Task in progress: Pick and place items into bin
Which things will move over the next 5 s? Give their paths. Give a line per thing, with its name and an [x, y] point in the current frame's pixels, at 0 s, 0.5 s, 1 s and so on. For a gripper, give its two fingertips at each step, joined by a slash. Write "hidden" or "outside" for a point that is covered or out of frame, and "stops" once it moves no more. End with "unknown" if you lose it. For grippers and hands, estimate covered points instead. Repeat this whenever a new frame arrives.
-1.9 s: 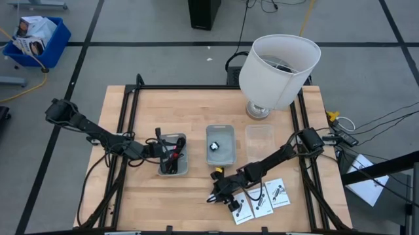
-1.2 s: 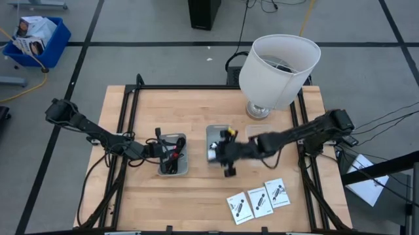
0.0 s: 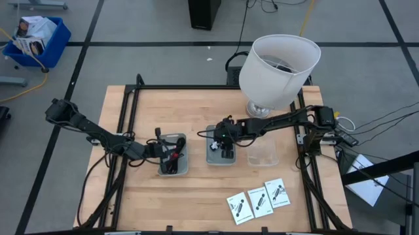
robot's left gripper: [181, 144]/[181, 147] [181, 144]/[181, 147] [181, 144]/[181, 147] [181, 144]/[181, 147] [180, 141]/[180, 143] [181, 141]/[182, 144] [196, 156]/[196, 159] [215, 191]/[214, 194] [227, 205]/[225, 208] [237, 207]/[229, 215] [234, 206]/[229, 211]
robot's right gripper: [218, 145]/[219, 139] [218, 145]/[218, 138] [225, 149]/[224, 146] [241, 156]/[241, 156] [251, 150]/[251, 150] [258, 148]/[258, 148] [260, 140]/[260, 140] [259, 145]/[259, 145] stops

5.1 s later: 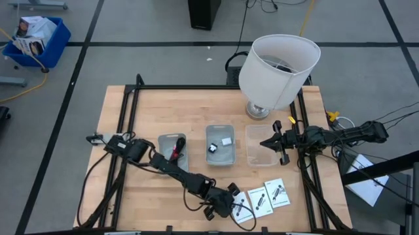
white product box: [240, 207] [243, 202] [244, 177] [246, 160] [247, 149] [247, 144] [248, 145] [251, 146] [255, 146] [257, 143] [258, 142]
robot's left gripper: [233, 205]/[229, 209] [234, 205]/[233, 206] [235, 177]/[235, 177] [235, 157]/[235, 157] [237, 150]/[237, 150] [238, 144]/[238, 144] [238, 146]/[238, 146] [240, 146]/[240, 146] [245, 147]/[245, 147] [246, 145]/[246, 145] [248, 142]/[248, 142]
robot's right gripper: [260, 143]/[260, 143] [260, 143]/[260, 143] [261, 142]/[261, 142] [260, 127]/[260, 127] [266, 118]/[266, 118] [266, 119]/[266, 119] [271, 124]/[271, 124] [276, 131]/[276, 131] [271, 138]/[271, 138] stops

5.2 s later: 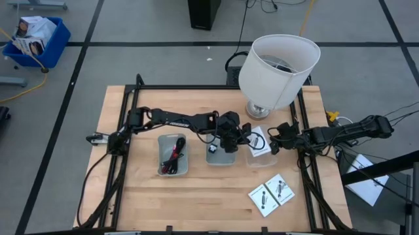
white product box: [258, 141] [259, 141] [261, 140] [256, 142] [251, 145] stops
clear plastic bin: [261, 146] [261, 146] [260, 146] [258, 147] [256, 147] [256, 147] [255, 147] [255, 147] [253, 148] stops
robot's left gripper: [249, 142]/[248, 142] [250, 141]/[248, 142] [252, 141]/[249, 143] [252, 139]/[247, 142] [245, 135]/[241, 139] [205, 161]/[205, 161] [190, 169]/[190, 169] [183, 167]/[183, 168] stops
robot's right gripper: [269, 138]/[269, 138] [269, 138]/[269, 138] [269, 138]/[269, 138] [269, 138]/[269, 138] [267, 138]/[267, 138] [263, 139]/[263, 139] [268, 142]/[268, 142] [280, 150]/[280, 150] [269, 161]/[269, 161] [268, 160]/[268, 160] [263, 167]/[263, 167]

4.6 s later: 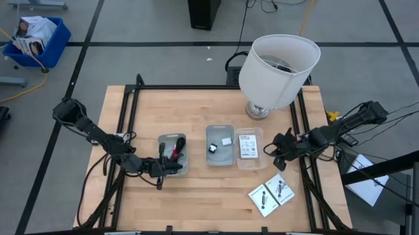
white product box: [280, 189] [280, 189] [280, 189] [280, 189] [280, 189] [280, 189] [281, 189] [282, 182] [280, 169] [274, 144] [258, 136]
robot's right gripper: [271, 155]/[271, 155] [262, 173]/[262, 173] [258, 173]/[258, 173] [254, 170]/[254, 170] [276, 179]/[276, 179] [285, 182]/[287, 180] [286, 185]/[290, 181] [287, 181]/[287, 181] [285, 168]/[285, 168] [282, 136]/[282, 136] [264, 130]/[264, 130]

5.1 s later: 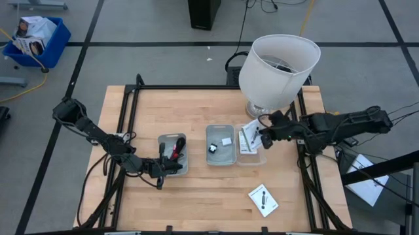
white product box: [254, 135] [251, 136] [250, 138] [250, 140] stops
robot's right gripper: [261, 131]/[261, 131] [256, 134]/[256, 134] [256, 136]/[256, 136] [257, 139]/[257, 139] [257, 139]/[257, 139] [255, 139]/[257, 138] [257, 138]/[259, 136] [261, 175]/[262, 172] [267, 194]/[269, 192] stops

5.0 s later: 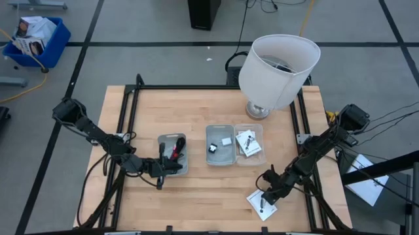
white product box: [262, 205] [253, 184] [255, 151] [252, 146] stops
robot's left gripper: [183, 167]/[183, 168] [183, 167]/[183, 168] [183, 166]/[183, 168] [183, 167]/[183, 168] [183, 167]/[183, 168] [183, 167]/[183, 168] [183, 165]/[183, 166] [177, 151]/[177, 151] [167, 142]/[167, 142] [163, 140]/[163, 140] [162, 140]/[162, 140]
robot's right gripper: [270, 194]/[270, 194] [260, 181]/[260, 181] [264, 149]/[264, 149] [260, 138]/[260, 138] [259, 140]/[259, 140] [256, 136]/[259, 134] [252, 145]/[252, 144] [258, 136]/[258, 136] [262, 137]/[262, 137] stops

